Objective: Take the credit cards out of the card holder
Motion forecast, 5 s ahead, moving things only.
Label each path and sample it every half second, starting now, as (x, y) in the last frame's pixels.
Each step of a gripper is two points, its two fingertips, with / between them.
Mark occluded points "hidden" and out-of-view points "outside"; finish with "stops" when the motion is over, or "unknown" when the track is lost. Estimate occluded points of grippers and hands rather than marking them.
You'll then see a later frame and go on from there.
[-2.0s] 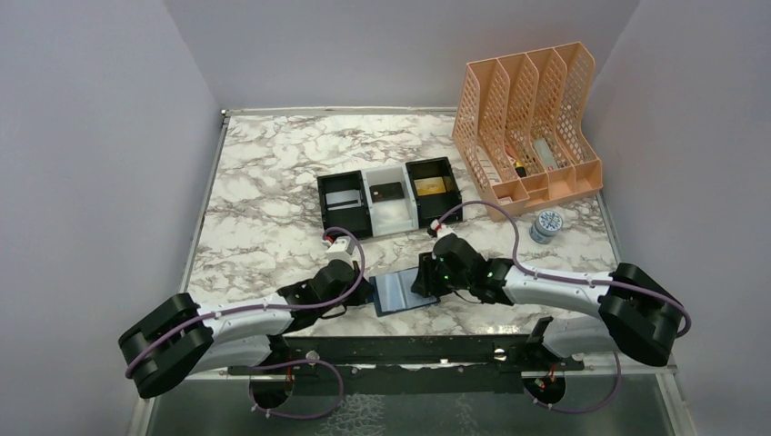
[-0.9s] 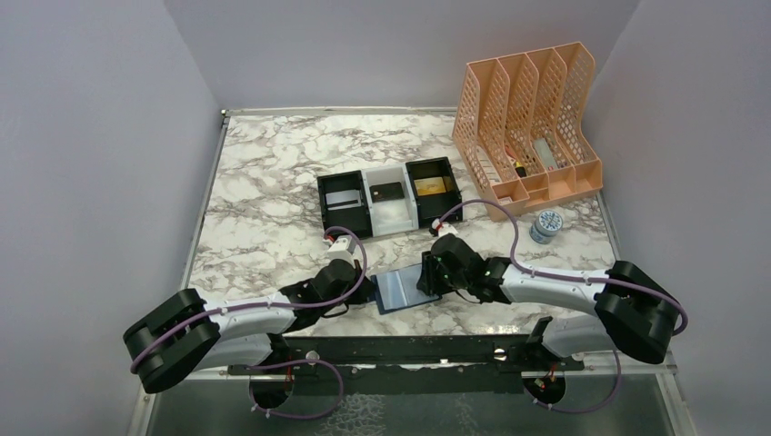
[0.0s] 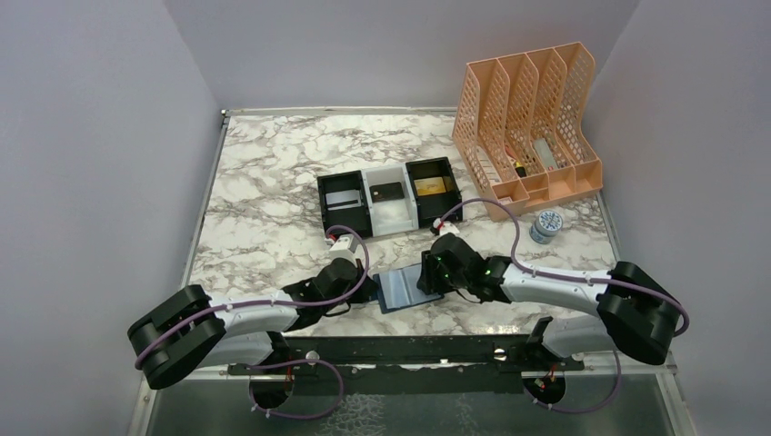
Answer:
robot's right gripper: (419, 284)/(429, 282) (412, 286)/(422, 283) (404, 285)/(412, 283) (400, 284)/(408, 282) (414, 285)/(427, 282) (411, 284)/(428, 279) (409, 282)/(429, 274) (411, 278)/(425, 272) (404, 288)/(413, 284) (408, 285)/(424, 278) (416, 286)/(430, 281)

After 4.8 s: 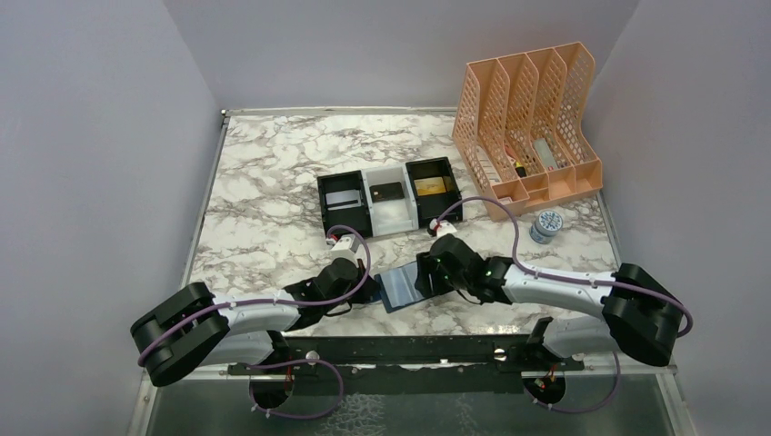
robot's left gripper: (380, 286)/(380, 286) (380, 286)/(380, 286) (379, 284)/(379, 284) (380, 285)/(380, 285) (379, 286)/(379, 286) (377, 287)/(377, 287) (377, 286)/(377, 286) (382, 283)/(382, 283) (381, 283)/(383, 283) (363, 280)/(379, 280) (390, 282)/(397, 283)
robot's right gripper: (417, 284)/(433, 279) (412, 286)/(425, 282) (406, 287)/(416, 285) (399, 281)/(407, 278) (418, 269)/(430, 268) (414, 284)/(424, 282) (415, 288)/(425, 285) (412, 290)/(421, 287) (398, 296)/(405, 292) (403, 273)/(412, 270) (409, 287)/(414, 287)

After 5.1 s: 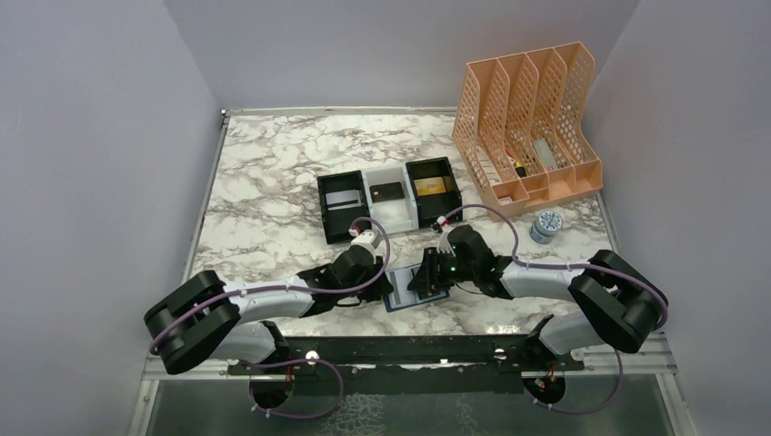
silver card with black stripe: (402, 287) (404, 287) (407, 287) (412, 287) (414, 288) (416, 289) (417, 288) (418, 287) stops
robot's left gripper: (389, 288)/(394, 288) (393, 286)/(394, 286) (394, 285)/(394, 285) (396, 284)/(396, 284) (392, 283)/(400, 284) (403, 285)/(412, 287) (406, 284)/(408, 285) (390, 282)/(401, 284) (410, 292)/(413, 293) stops
robot's right gripper: (409, 287)/(413, 287) (410, 288)/(412, 288) (415, 290)/(415, 290) (422, 291)/(422, 291) stops

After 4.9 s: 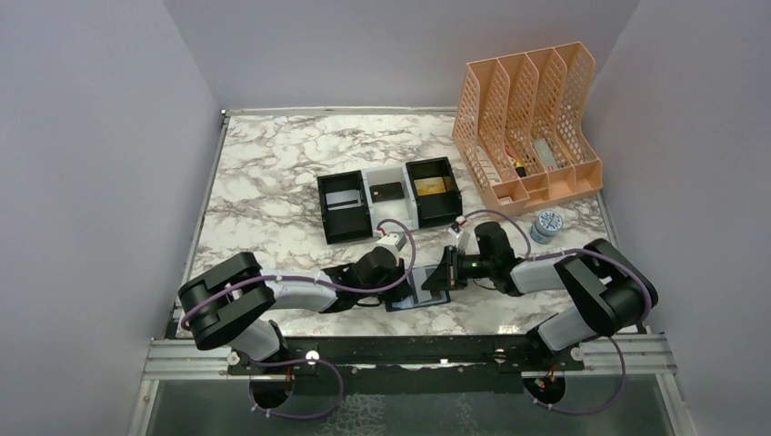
blue card holder: (417, 287) (407, 287) stops
silver card with black stripe: (419, 285) (428, 269) (430, 252) (388, 220) (351, 199) (339, 200) hidden hidden hidden hidden (346, 201)
dark grey card: (430, 284) (418, 283) stops
robot's left gripper: (411, 291)/(413, 292) (401, 290)/(406, 291) (365, 264)/(395, 269) (299, 246)/(330, 232) (290, 255)/(317, 236) (280, 249)/(307, 230) (277, 251)/(305, 233) (274, 251)/(302, 233) (274, 251)/(302, 233) (276, 251)/(304, 233) (302, 246)/(331, 235)
robot's right gripper: (423, 287)/(423, 287) (431, 271)/(431, 271) (434, 257)/(434, 257) (396, 223)/(396, 223) (357, 203)/(357, 203) (348, 193)/(348, 193) (344, 194)/(345, 194) (343, 198)/(344, 194) (343, 200)/(343, 200) (344, 203)/(344, 197) (373, 190)/(381, 182)

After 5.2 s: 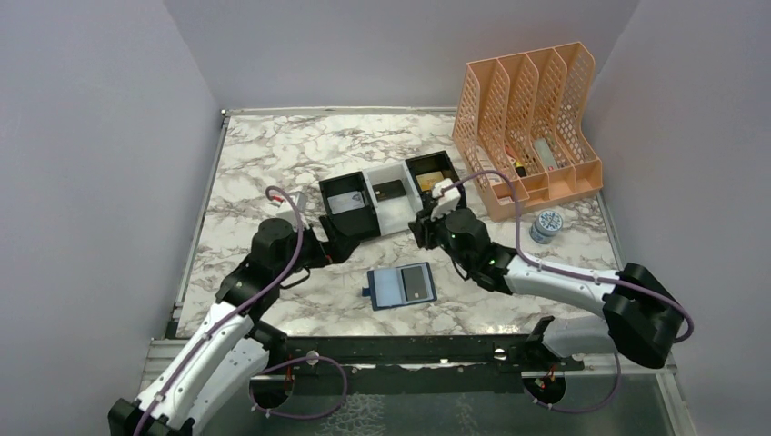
robot's left gripper: (332, 245)/(358, 241) (379, 271)/(401, 274) (394, 273)/(408, 273) (402, 280)/(412, 280) (399, 284)/(404, 284) (404, 282)/(405, 282) (400, 285)/(400, 285) stops
robot's right gripper: (410, 223)/(420, 219) (420, 274)/(429, 272) (422, 281)/(425, 281) (420, 281)/(423, 281) (420, 281)/(422, 281) (421, 281)/(423, 281) (421, 281)/(423, 281) (417, 278)/(421, 277) (411, 283)/(415, 282) stops

